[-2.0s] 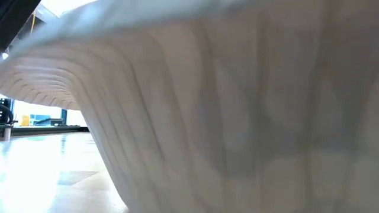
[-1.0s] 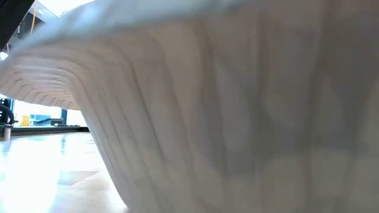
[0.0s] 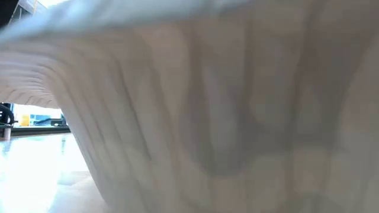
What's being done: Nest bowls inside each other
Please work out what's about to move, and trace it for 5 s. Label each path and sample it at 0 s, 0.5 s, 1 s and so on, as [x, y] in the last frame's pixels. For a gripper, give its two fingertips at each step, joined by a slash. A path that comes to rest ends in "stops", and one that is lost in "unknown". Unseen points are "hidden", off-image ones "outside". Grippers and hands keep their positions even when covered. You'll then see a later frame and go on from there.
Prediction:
white paper bowl: [222, 106] [222, 106] [222, 106] [222, 106] [224, 105] [228, 104] [233, 105] [239, 106] [238, 121] [235, 140] [236, 137]

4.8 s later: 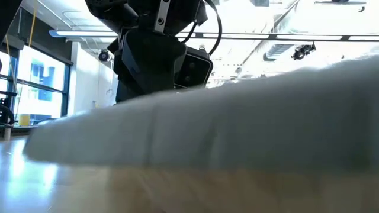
white paper bowl: [234, 151] [240, 116] [245, 81] [247, 70] [244, 94] [241, 118] [240, 122] stops
left gripper: [153, 139]/[159, 137] [166, 111]/[171, 109] [180, 83]/[184, 80] [189, 71]/[192, 65] [189, 82]/[195, 70] [190, 93]/[198, 75] [168, 109]/[177, 88] [150, 116]/[159, 96] [143, 118]/[150, 98] stops

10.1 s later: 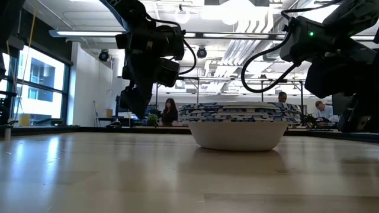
blue patterned paper bowl: hidden hidden hidden hidden hidden [376, 66] [352, 64] [295, 61] [251, 74] [244, 85] [237, 96]
left gripper: [143, 120]/[148, 101] [143, 120]/[149, 102] [142, 121]/[147, 103] [136, 123]/[141, 106] [131, 124]/[136, 109] [125, 126]/[128, 113] [115, 129]/[118, 118] [111, 132]/[113, 123] [113, 133]/[115, 126] stops
right gripper: outside outside outside outside outside [349, 70]/[353, 66] [321, 67]/[324, 64] [282, 70]/[284, 67] [264, 83]/[265, 79] [256, 93]/[257, 90] [249, 104]/[249, 101]

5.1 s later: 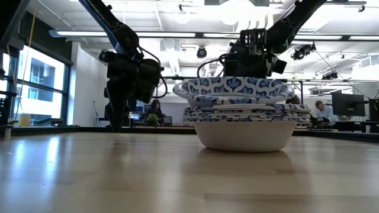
blue patterned paper bowl: [236, 98] [242, 111] [244, 118] [246, 120] stops
left gripper: [115, 133]/[117, 127] [116, 132]/[118, 127] [118, 130]/[120, 124] [123, 124]/[129, 111] [176, 68]/[175, 51] [189, 6]/[178, 0] [191, 2]/[180, 0] outside outside [160, 1]/[154, 0] [159, 8]/[152, 0]
right gripper: [248, 106]/[248, 103] [251, 115]/[249, 111] [249, 108]/[244, 99] [233, 77]/[231, 58] [237, 51]/[239, 38] [242, 14]/[243, 2] outside outside outside [264, 5]/[269, 0] [263, 14]/[266, 5]

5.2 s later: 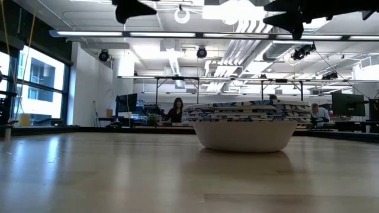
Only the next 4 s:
left gripper: [158, 12]/[151, 0] [154, 32]/[154, 20] [152, 44]/[155, 33] [150, 45]/[155, 35] [151, 43]/[155, 34] [152, 40]/[156, 30] [151, 40]/[156, 29] [151, 41]/[156, 31] [150, 43]/[155, 33]
right gripper: [262, 21]/[264, 8] [264, 33]/[264, 23] [266, 44]/[265, 36] [269, 54]/[267, 47] [270, 57]/[268, 51] [274, 61]/[274, 54] [280, 62]/[282, 54] [284, 59]/[288, 51] [284, 64]/[289, 56]

